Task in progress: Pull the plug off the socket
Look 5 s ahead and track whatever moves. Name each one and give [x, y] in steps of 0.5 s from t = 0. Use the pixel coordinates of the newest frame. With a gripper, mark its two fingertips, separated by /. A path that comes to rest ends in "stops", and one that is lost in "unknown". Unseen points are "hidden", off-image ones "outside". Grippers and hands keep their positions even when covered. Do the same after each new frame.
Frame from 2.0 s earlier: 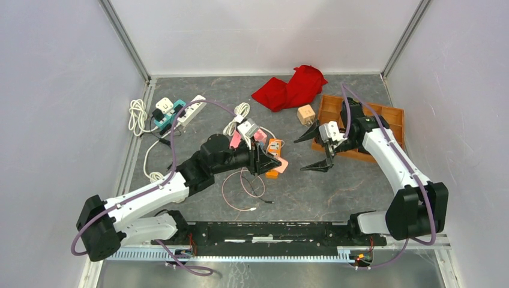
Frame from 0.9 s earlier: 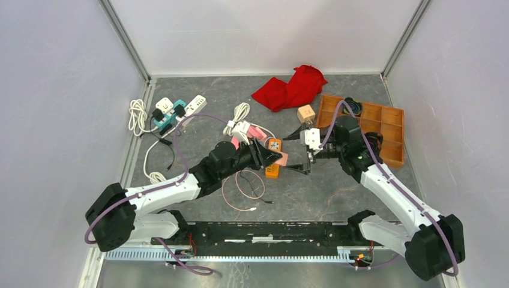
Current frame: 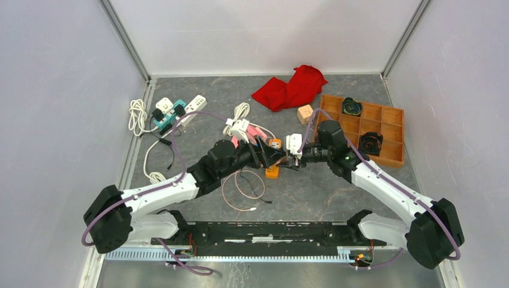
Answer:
pink charger with cable: [282, 158] [294, 141] [334, 88] [379, 27] hidden hidden hidden [348, 177] stops
robot's left gripper: [272, 151]/[285, 152] [250, 136]/[267, 153] [221, 142]/[242, 157] [215, 139]/[237, 152] [215, 139]/[237, 153] [216, 140]/[238, 154] [223, 144]/[243, 159] [247, 150]/[265, 160] [270, 154]/[290, 160] [267, 157]/[288, 162] [268, 159]/[283, 163]
robot's right gripper: [276, 163]/[276, 151] [289, 152]/[289, 139] [321, 83]/[330, 66] [370, 32]/[390, 17] [339, 135]/[347, 125] [341, 180]/[345, 170] [342, 174]/[351, 152] [313, 164]/[320, 142] [315, 161]/[325, 140] stops

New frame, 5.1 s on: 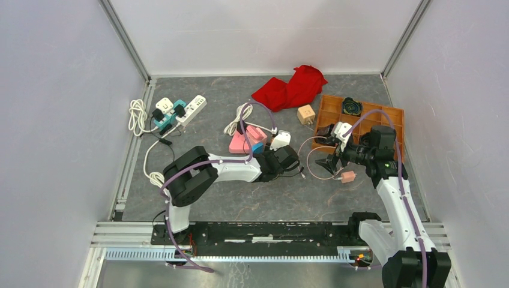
orange power strip: hidden hidden [281, 131] [269, 101] [251, 79] [237, 79] [226, 87] [226, 98] stops
robot's left gripper: [270, 160]/[279, 162] [273, 149]/[285, 153] [277, 131]/[289, 133] [264, 101]/[275, 100] [243, 81]/[255, 79] [232, 72]/[244, 71] [221, 91]/[232, 90] [224, 103]/[234, 102] [218, 101]/[237, 98] [218, 113]/[236, 111] [227, 137]/[242, 133]

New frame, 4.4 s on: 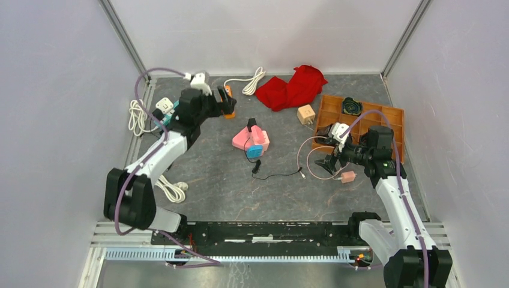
blue plug: [254, 152] [254, 152] [255, 152] [259, 152] [269, 150] stops
black adapter with cord: [251, 124] [251, 124] [251, 124] [249, 127] [242, 138] stops
robot's left gripper: [217, 103]/[236, 101] [226, 137]/[241, 133] [230, 135]/[239, 132] [236, 140]/[238, 139] [240, 158]/[243, 157] [223, 149]/[237, 146] [229, 146]/[243, 145] [228, 159]/[241, 157] [228, 133]/[240, 132] [223, 119]/[240, 123] [215, 131]/[235, 135]
robot's right gripper: [315, 161]/[326, 140] [315, 161]/[326, 141] [315, 161]/[326, 141] [315, 162]/[325, 141] [315, 162]/[325, 141] [314, 163]/[323, 142] [313, 165]/[321, 144] [297, 172]/[303, 149] [282, 161]/[289, 140] [270, 150]/[288, 139] [263, 155]/[282, 145]

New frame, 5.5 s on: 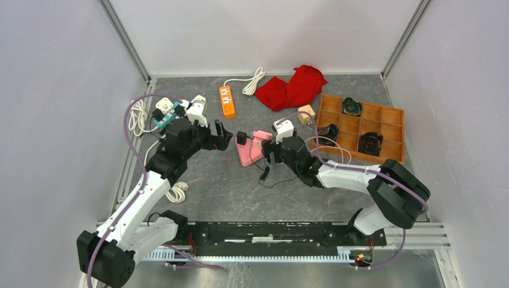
robot's left gripper: [211, 130]/[232, 134] [210, 130]/[231, 134] [211, 130]/[231, 134] [213, 132]/[233, 135] [224, 154]/[239, 153] [229, 164]/[238, 157] [235, 164]/[243, 157] [239, 164]/[245, 156] [244, 161]/[248, 154] stops
robot's right gripper: [263, 149]/[282, 141] [272, 146]/[288, 139] [277, 143]/[287, 138] [273, 147]/[283, 138] [275, 152]/[282, 141] [275, 155]/[281, 143] [275, 154]/[281, 144] [275, 154]/[281, 144] [275, 153]/[281, 144] [277, 151]/[280, 147] [279, 149]/[281, 146]

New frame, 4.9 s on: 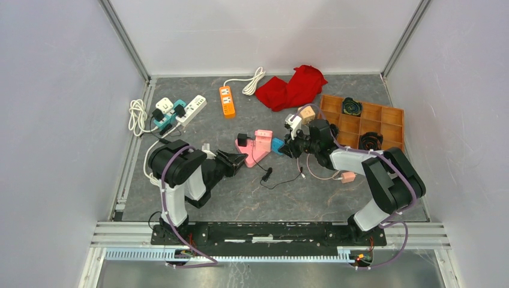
blue plug: [278, 146] [276, 149] [277, 149] [277, 150] [278, 150] [279, 151] [279, 151] [281, 153] [284, 152] [294, 145] [295, 138]
robot's left gripper: [245, 158]/[247, 154] [242, 158]/[243, 154] [241, 157]/[242, 153] [241, 156]/[242, 151] [241, 155]/[242, 151] [242, 155]/[243, 151] [242, 156]/[243, 151] [242, 156]/[244, 152] [240, 156]/[241, 152] [236, 155]/[237, 151] [229, 151]/[235, 141]
robot's right gripper: [279, 149]/[281, 146] [279, 151]/[280, 148] [280, 152]/[281, 149] [280, 152]/[282, 149] [281, 152]/[282, 150] [282, 153]/[284, 150] [282, 153]/[284, 151] [284, 154]/[286, 152] [288, 154]/[289, 151] [295, 147]/[297, 144] [297, 142]/[299, 139]

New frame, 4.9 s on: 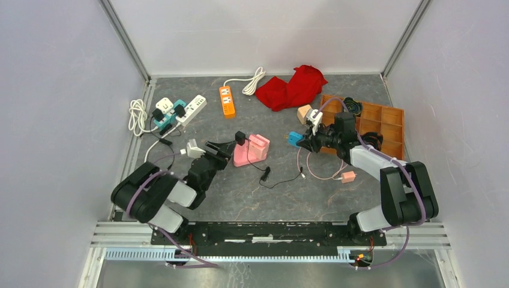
blue plug: [295, 139] [298, 131] [296, 128] [293, 128] [291, 128] [291, 128] [291, 128] [291, 128] [291, 128] [291, 128] hidden
robot's left gripper: [230, 150]/[235, 141] [217, 149]/[230, 141] [217, 114]/[239, 118] [213, 134]/[234, 140] [212, 134]/[234, 141] [224, 143]/[242, 153] [233, 151]/[248, 158] [240, 151]/[256, 164] [245, 145]/[261, 159] [245, 144]/[262, 156] [248, 145]/[265, 156]
robot's right gripper: [297, 142]/[299, 139] [300, 135]/[302, 132] [297, 128]/[298, 125] [288, 128]/[291, 123] [291, 120]/[298, 108] [285, 143]/[289, 121] [275, 153]/[278, 131] [272, 155]/[275, 135] [270, 157]/[273, 137] [259, 150]/[263, 131] [259, 147]/[263, 131]

